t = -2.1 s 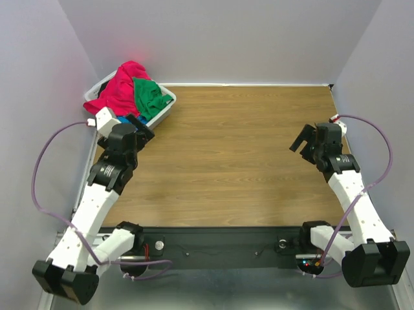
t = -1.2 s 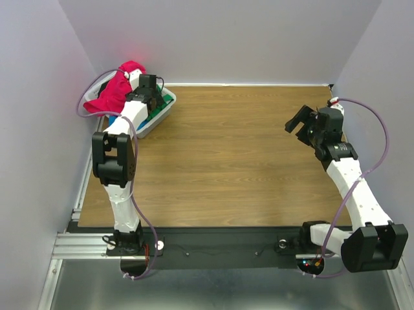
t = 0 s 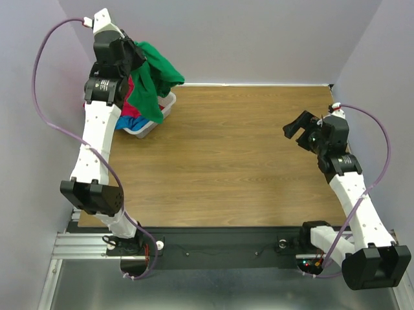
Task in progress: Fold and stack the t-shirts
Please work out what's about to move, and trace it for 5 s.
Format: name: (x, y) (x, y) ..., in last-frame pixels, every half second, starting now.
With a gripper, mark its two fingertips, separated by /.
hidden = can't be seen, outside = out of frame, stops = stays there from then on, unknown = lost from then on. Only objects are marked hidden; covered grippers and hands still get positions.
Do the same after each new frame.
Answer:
green t-shirt: (154, 79) (203, 114) (235, 163) (229, 161) (229, 161) (229, 161) (229, 161) (229, 158) (229, 146) (234, 131) (237, 131)
left gripper: (140, 57)/(144, 60) (182, 68)/(187, 82) (186, 102)/(196, 127) (177, 152)/(186, 172) (180, 175)/(184, 185) (180, 182)/(182, 186) (180, 183)/(181, 186) (176, 170)/(177, 173) (159, 120)/(160, 124) (145, 114)/(147, 118) (155, 108)/(156, 111)
right gripper: (286, 135)/(299, 143) (289, 139)/(302, 147) (287, 151)/(300, 159) (264, 177)/(279, 180) (242, 203)/(257, 202) (245, 206)/(258, 207) (247, 206)/(256, 207) (257, 184)/(260, 186) (290, 125)/(292, 128) (303, 102)/(305, 105) (292, 88)/(294, 91)

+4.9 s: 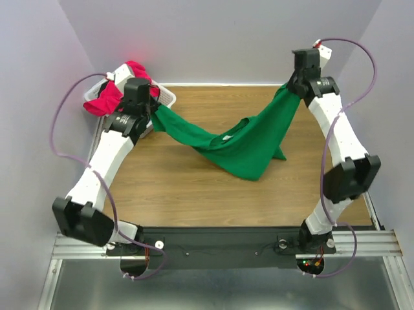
green t-shirt: (237, 136) (240, 104) (238, 127) (237, 139) (238, 138) (240, 136) (246, 121) (238, 111) (230, 106) (247, 77) (236, 149)
left gripper: (155, 107)/(156, 110) (153, 113)/(153, 117) (158, 153)/(158, 157) (160, 167)/(161, 170) (159, 163)/(160, 166) (157, 156)/(158, 159) (144, 112)/(145, 117) (110, 68)/(114, 70) (165, 24)/(167, 27) (157, 56)/(158, 60) (163, 173)/(165, 177)
right gripper: (289, 86)/(290, 88) (316, 101)/(318, 104) (304, 135)/(313, 143) (243, 141)/(255, 142) (242, 129)/(250, 129) (252, 121)/(257, 123) (302, 100)/(304, 104) (342, 54)/(344, 57) (284, 42)/(286, 45) (314, 78)/(316, 81) (289, 173)/(292, 176)

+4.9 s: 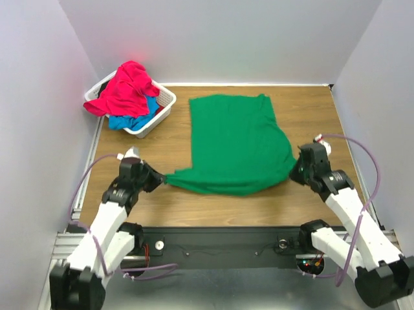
green t-shirt: (236, 146) (233, 164) (232, 172) (233, 171) (244, 160) (249, 157) (250, 156) (250, 156) (250, 154) (248, 136) (248, 135)
left gripper: (164, 177)/(164, 180) (154, 146)/(170, 159) (176, 120)/(191, 140) (196, 113)/(205, 135) (195, 117)/(205, 138) (202, 142)/(215, 164) (195, 141)/(206, 163) (192, 114)/(203, 137) (193, 126)/(202, 147) (189, 117)/(198, 138) (177, 122)/(188, 144)
right gripper: (290, 174)/(292, 177) (284, 166)/(294, 172) (286, 163)/(302, 178) (296, 151)/(310, 168) (297, 121)/(310, 135) (280, 100)/(293, 108) (260, 99)/(274, 102) (295, 109)/(308, 117) (281, 156)/(301, 168) (279, 132)/(295, 137) (287, 138)/(299, 145)

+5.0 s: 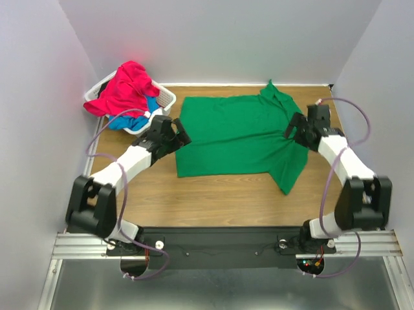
green t-shirt: (248, 135) (248, 135) (248, 135) (248, 135) (248, 135) (246, 137) (246, 144) (247, 149) (247, 148) (246, 141) (245, 138)
left gripper: (177, 120)/(189, 142) (175, 146)/(184, 161) (181, 164)/(185, 171) (184, 169)/(186, 172) (184, 169)/(185, 172) (179, 174)/(179, 177) (175, 180)/(176, 183) (174, 181)/(175, 185) (176, 171)/(177, 174) (176, 159)/(176, 162) (176, 155)/(176, 158)
right gripper: (287, 136)/(299, 143) (287, 162)/(303, 178) (288, 172)/(304, 192) (289, 187)/(299, 199) (286, 189)/(290, 194) (294, 186)/(296, 189) (309, 188)/(311, 191) (316, 186)/(317, 189) (310, 169)/(312, 173) (305, 142)/(307, 145) (297, 126)/(299, 129)

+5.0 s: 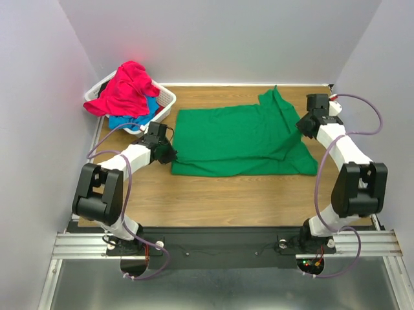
green t-shirt: (245, 138) (245, 138) (245, 138) (245, 138) (245, 138) (245, 138) (245, 138) (244, 137) (244, 137) (244, 137) (244, 149)
left gripper: (176, 154)/(176, 158) (167, 127)/(180, 147) (167, 131)/(181, 152) (168, 132)/(182, 153) (168, 132)/(182, 153) (168, 134)/(182, 154) (179, 131)/(191, 153) (181, 133)/(194, 155) (182, 132)/(194, 154) (191, 126)/(201, 148) (188, 140)/(201, 160)
right gripper: (297, 125)/(299, 128) (282, 123)/(300, 137) (271, 147)/(289, 160) (267, 147)/(283, 160) (263, 136)/(279, 149) (258, 123)/(273, 134) (269, 127)/(285, 135) (263, 140)/(281, 150) (261, 128)/(278, 137) (276, 140)/(294, 153) (285, 162)/(302, 180)

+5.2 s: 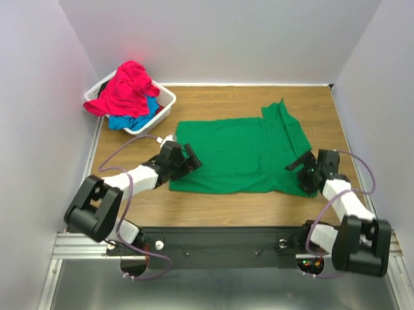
green t-shirt: (245, 154) (241, 168) (241, 168) (241, 168) (241, 168) (241, 168) (241, 168) (241, 168) (240, 169) (238, 172) (238, 176)
left gripper: (187, 145)/(200, 165) (182, 148)/(191, 168) (180, 117)/(187, 129) (180, 129)/(189, 128) (181, 132)/(184, 131) (181, 133)/(184, 131) (181, 133)/(184, 132) (181, 133)/(184, 132) (181, 137)/(184, 135) (181, 144)/(184, 142) (179, 152)/(182, 150)
right gripper: (287, 169)/(303, 189) (295, 167)/(310, 188) (297, 127)/(313, 142) (288, 123)/(305, 135) (286, 119)/(301, 129) (274, 111)/(284, 113) (273, 110)/(279, 112) (275, 112)/(279, 113) (280, 120)/(283, 121) (289, 132)/(292, 134) (296, 143)/(299, 146)

